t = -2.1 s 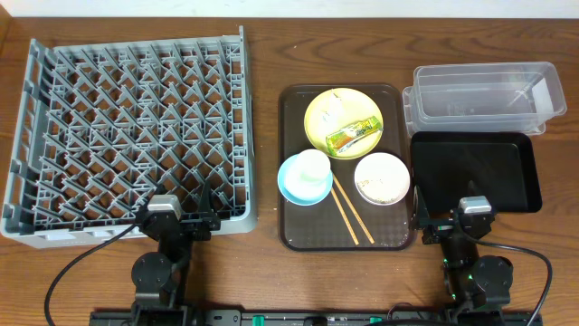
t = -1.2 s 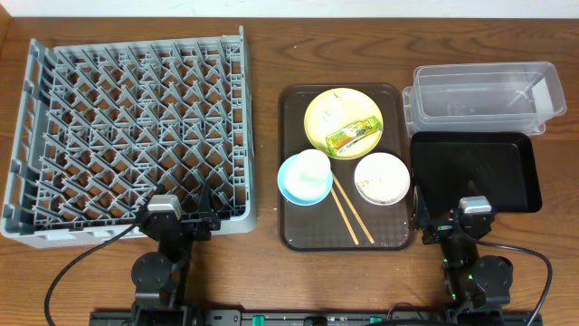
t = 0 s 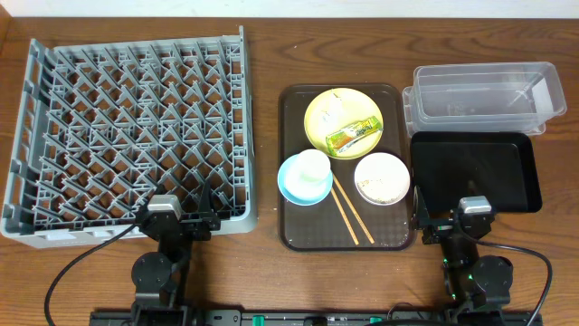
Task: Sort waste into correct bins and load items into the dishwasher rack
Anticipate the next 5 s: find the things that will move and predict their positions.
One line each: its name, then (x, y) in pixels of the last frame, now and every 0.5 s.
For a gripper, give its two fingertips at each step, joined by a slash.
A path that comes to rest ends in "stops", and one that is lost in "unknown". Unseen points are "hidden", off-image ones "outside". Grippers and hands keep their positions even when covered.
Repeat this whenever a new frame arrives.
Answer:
crumpled white napkin: (332, 108) (332, 108) (332, 108) (332, 108) (332, 108) (331, 107) (351, 90) (381, 117) (395, 130) hidden (391, 134)
robot's left gripper: (165, 187)/(206, 184) (166, 187)/(207, 185) (169, 200)/(209, 196) (162, 194)/(205, 186) (169, 182)/(212, 174) stops
robot's right gripper: (418, 188)/(467, 184) (418, 188)/(466, 185) (415, 149)/(465, 145) (379, 100)/(417, 94) (323, 118)/(349, 111) (327, 128)/(332, 128) (372, 89)/(376, 89) (439, 92)/(447, 95) (374, 116)/(398, 111) (370, 128)/(380, 126) (384, 110)/(384, 110)

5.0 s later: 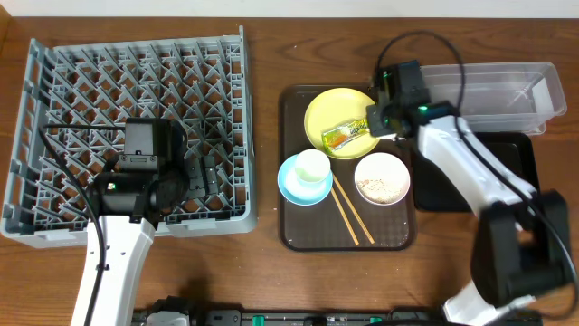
crumpled white napkin: (391, 134) (389, 134) hidden (418, 89) (449, 105) hidden (449, 105) stops
green snack wrapper: (348, 134) (347, 135) (341, 137) (340, 138) (340, 138) (340, 138) (341, 138) (350, 127) (415, 103) (446, 103) hidden
wooden chopstick: (344, 215) (346, 212) (356, 204) stops
wooden chopstick: (353, 208) (355, 207) (365, 204) stops
robot's right gripper: (382, 114)/(382, 114) (372, 119)/(394, 115) (380, 127)/(380, 127) (429, 78)/(432, 78) (454, 87)/(486, 91) (361, 109)/(386, 105) (335, 139)/(351, 141) (345, 139)/(345, 139) (433, 90)/(433, 90) (455, 90)/(482, 97) (402, 131)/(424, 134)

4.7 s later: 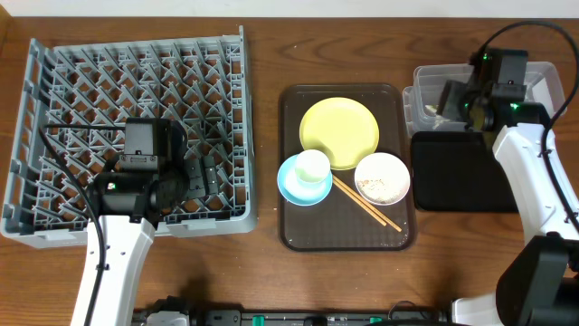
pinkish white bowl: (382, 178) (382, 178) (382, 178) (382, 175) (383, 171) (416, 154) (437, 156) (446, 161) (453, 165) (460, 170) (463, 168)
rice leftovers: (380, 187) (380, 187) (380, 187) hidden hidden (427, 163) hidden hidden hidden (455, 188) (457, 187)
robot's right gripper: (441, 97)/(466, 103) (382, 155)/(402, 154) (360, 193)/(379, 188) (359, 198)/(361, 198) (360, 178)/(360, 178) (399, 143)/(399, 143) (433, 144)/(433, 144) (451, 153)/(451, 153) (471, 158)/(471, 158) (472, 162)/(472, 162) (475, 158)/(475, 158)

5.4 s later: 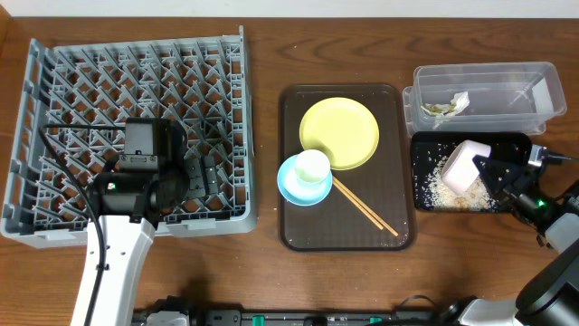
pinkish white bowl: (465, 167) (467, 159) (458, 148) (416, 119) (390, 103) (368, 90) (354, 119) (352, 128) (352, 128) hidden hidden
robot's right gripper: (476, 158)/(476, 158) (477, 151)/(477, 151) (471, 145)/(471, 145) (426, 122)/(426, 122) (390, 100)/(390, 100) (355, 92)/(355, 92) (333, 135)/(333, 135) (329, 146)/(341, 141) (312, 157)/(320, 152) (318, 163)/(323, 161) (321, 153)/(331, 148)

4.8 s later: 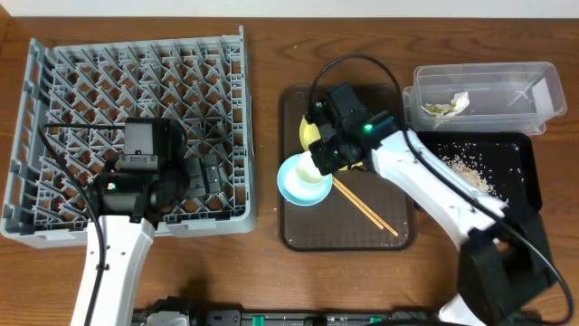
white cup: (312, 169) (312, 169) (314, 156) (334, 115) (314, 122) (316, 123) (313, 118) (310, 110) (308, 105) stops
robot's left gripper: (169, 181)/(216, 171) (169, 181)/(216, 171) (169, 181)/(216, 171) (220, 141)/(256, 135) (284, 131)/(290, 120) (316, 132)/(319, 125) (317, 133)/(321, 120) (316, 126)/(321, 112) (314, 115)/(321, 104) (310, 110)/(320, 101) (304, 106)/(314, 98)
robot's right gripper: (316, 159)/(325, 155) (328, 163)/(332, 161) (328, 149)/(328, 149) (350, 112)/(350, 112) (326, 112)/(326, 112) (323, 114)/(323, 114) (321, 107)/(321, 107) stops

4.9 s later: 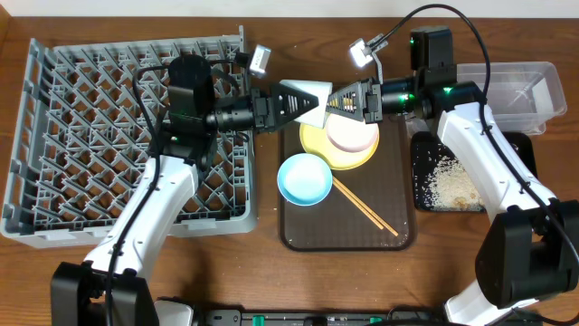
white cup: (305, 102) (303, 110) (305, 116) (309, 108) (307, 107) (306, 108) (306, 107) (292, 107) (255, 111) (198, 117) (164, 159)
robot's left gripper: (307, 108)/(316, 99) (295, 99)/(306, 90) (301, 104)/(310, 94) (296, 107)/(303, 96) (298, 112)/(304, 98) (310, 111)/(314, 100) (310, 111)/(314, 100) (310, 108)/(314, 102) (269, 110)/(280, 100) (187, 126)/(209, 112) (142, 176)/(169, 159)
robot's right gripper: (320, 104)/(320, 104) (319, 106)/(319, 106) (319, 107)/(319, 107) (322, 96)/(322, 96) (319, 97)/(319, 97) (316, 98)/(316, 98) (316, 98)/(316, 98) (318, 96)/(318, 93) (363, 75)/(363, 74) (367, 110)/(367, 110) (399, 137)/(399, 137)

